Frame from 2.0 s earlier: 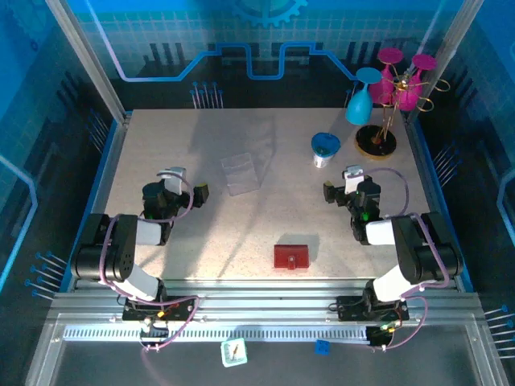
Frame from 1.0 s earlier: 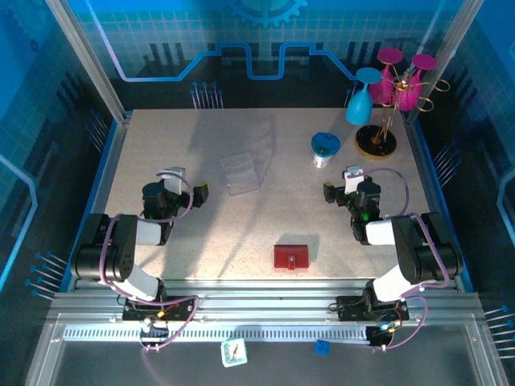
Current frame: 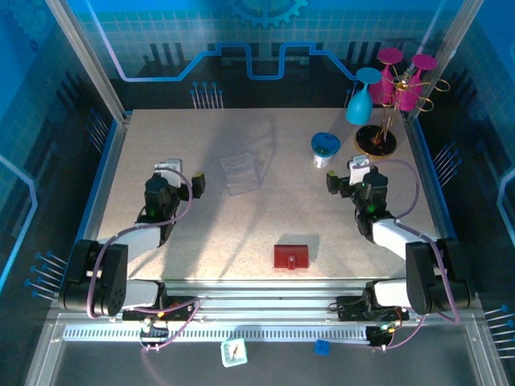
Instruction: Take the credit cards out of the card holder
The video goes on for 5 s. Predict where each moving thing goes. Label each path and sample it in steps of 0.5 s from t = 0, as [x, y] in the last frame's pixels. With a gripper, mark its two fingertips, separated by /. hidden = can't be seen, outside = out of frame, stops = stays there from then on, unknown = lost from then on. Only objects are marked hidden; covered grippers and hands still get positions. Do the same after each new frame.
clear plastic card stand: [240, 174] [240, 174] [240, 174] [240, 174] [245, 173] [257, 178] [259, 179] stops
robot's left gripper: [171, 171]/[199, 173] [180, 165]/[206, 158] [214, 176]/[235, 170] [220, 170]/[239, 162] [229, 162]/[247, 155] [243, 164]/[260, 158] [244, 173]/[261, 166] [246, 175]/[263, 167] [245, 175]/[261, 166] [242, 176]/[258, 169] [255, 183]/[271, 178]
robot's right gripper: [333, 172]/[361, 167] [311, 174]/[335, 167] [289, 178]/[308, 174] [286, 182]/[306, 178] [287, 180]/[307, 177] [288, 185]/[308, 181] [289, 185]/[308, 183] [288, 187]/[307, 185] [285, 192]/[305, 190] [280, 239]/[300, 235] [285, 279]/[306, 277]

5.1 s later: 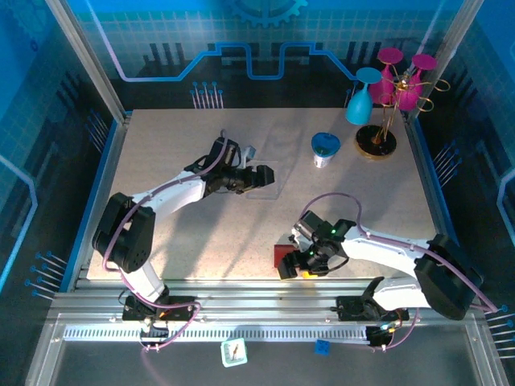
red card holder: [291, 257] [285, 251] [284, 250] [279, 249] [273, 246] [256, 245] [249, 244] stops
robot's left gripper: [258, 186]/[274, 180] [246, 185]/[264, 180] [239, 216]/[251, 210] [240, 216]/[252, 210] [243, 214]/[254, 209] [232, 220]/[242, 215] [228, 222]/[237, 216] [227, 230]/[238, 222] [230, 240]/[240, 232] [238, 236]/[246, 229] [239, 232]/[248, 225]
robot's right gripper: [283, 277]/[303, 276] [280, 253]/[300, 256] [280, 250]/[297, 255] [277, 249]/[294, 252] [275, 245]/[287, 247] [261, 240]/[270, 242] [249, 231]/[257, 232] [252, 231]/[261, 232] [255, 237]/[265, 238] [255, 238]/[263, 239] [262, 238]/[271, 238]

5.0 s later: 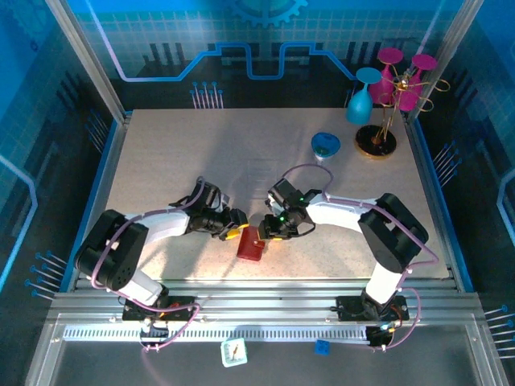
red card holder: [252, 244] [252, 243] [256, 243] [257, 243] [257, 243] [258, 243] [258, 244] [259, 243] [264, 242] [255, 239] [255, 241]
robot's left gripper: [239, 232]/[248, 225] [238, 237]/[244, 232] [243, 244]/[249, 238] [246, 240]/[249, 237] [250, 239]/[252, 238] [253, 240]/[253, 239] [253, 239]/[253, 239] [251, 240]/[251, 240] [246, 243]/[246, 243] [251, 231]/[251, 231] [250, 238]/[250, 238]
robot's right gripper: [262, 238]/[271, 238] [261, 240]/[269, 241] [260, 240]/[267, 241] [263, 240]/[271, 240] [259, 238]/[267, 238] [258, 241]/[266, 241] [260, 242]/[266, 241] [263, 240]/[263, 240] [269, 237]/[269, 237] [261, 235]/[261, 235] [258, 236]/[258, 236]

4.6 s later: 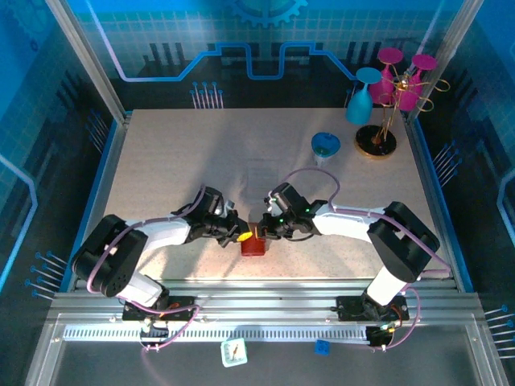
robot's left gripper: [251, 234]/[251, 234] [250, 238]/[250, 238] [251, 238]/[251, 238] [252, 238]/[252, 238] [253, 238]/[253, 238] [253, 238]/[253, 238] [252, 238]/[252, 238] [252, 238]/[252, 238] [248, 214]/[253, 211] [241, 187]/[247, 183] [239, 186]/[245, 181]
robot's right gripper: [258, 234]/[258, 234] [257, 235]/[257, 235] [259, 229]/[260, 229] [259, 240]/[264, 239] [259, 241]/[266, 239] [259, 241]/[265, 239] [263, 239]/[263, 239] [274, 234]/[274, 234] [275, 226]/[275, 226] [267, 221]/[267, 221] [253, 221]/[253, 221]

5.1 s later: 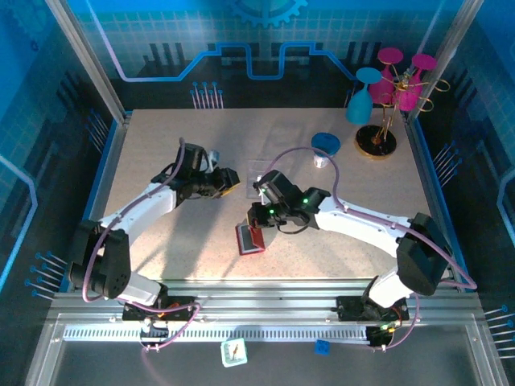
red card holder: [251, 236] [246, 234] [253, 231] [261, 232] [267, 232] stops
dark credit card: [249, 237] [245, 236] [252, 232] [253, 232] stops
robot's left gripper: [235, 186]/[240, 182] [233, 188]/[238, 183] [248, 203]/[254, 199] [259, 224]/[264, 221] [261, 227]/[266, 224] [262, 217]/[267, 215] [276, 221]/[280, 219] [278, 234]/[282, 232] [280, 239]/[283, 238] [277, 240]/[280, 239] [268, 233]/[272, 232]
robot's right gripper: [251, 220]/[251, 220] [251, 215]/[251, 215] [278, 217]/[278, 217] [296, 228]/[296, 228] [299, 225]/[305, 225] [289, 210]/[298, 211] [294, 209]/[303, 210] [290, 215]/[299, 215] [283, 217]/[291, 217] [283, 220]/[285, 220] [284, 226]/[285, 226]

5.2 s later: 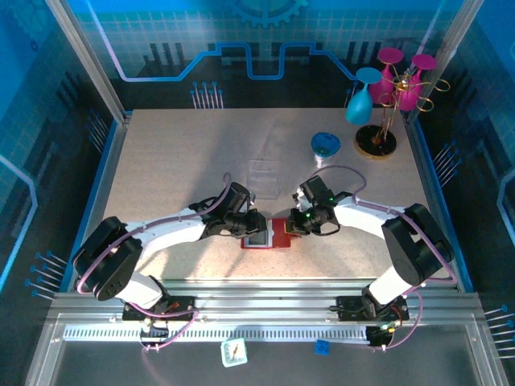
robot's left gripper: [262, 229]/[265, 228] [253, 234]/[256, 233] [248, 235]/[251, 234] [251, 232]/[254, 231] [251, 230]/[253, 230] [250, 232]/[251, 231] [250, 232]/[251, 231] [250, 232]/[252, 232] [250, 232]/[252, 232] [250, 232]/[253, 232] [255, 227]/[257, 226]
robot's right gripper: [287, 231]/[288, 231] [288, 236]/[288, 236] [286, 231]/[288, 231] [270, 218]/[273, 219] [263, 222]/[268, 224] [259, 229]/[264, 231] [259, 231]/[265, 233] [260, 231]/[267, 234] [262, 231]/[269, 234] [262, 228]/[270, 231] [275, 230]/[283, 233]

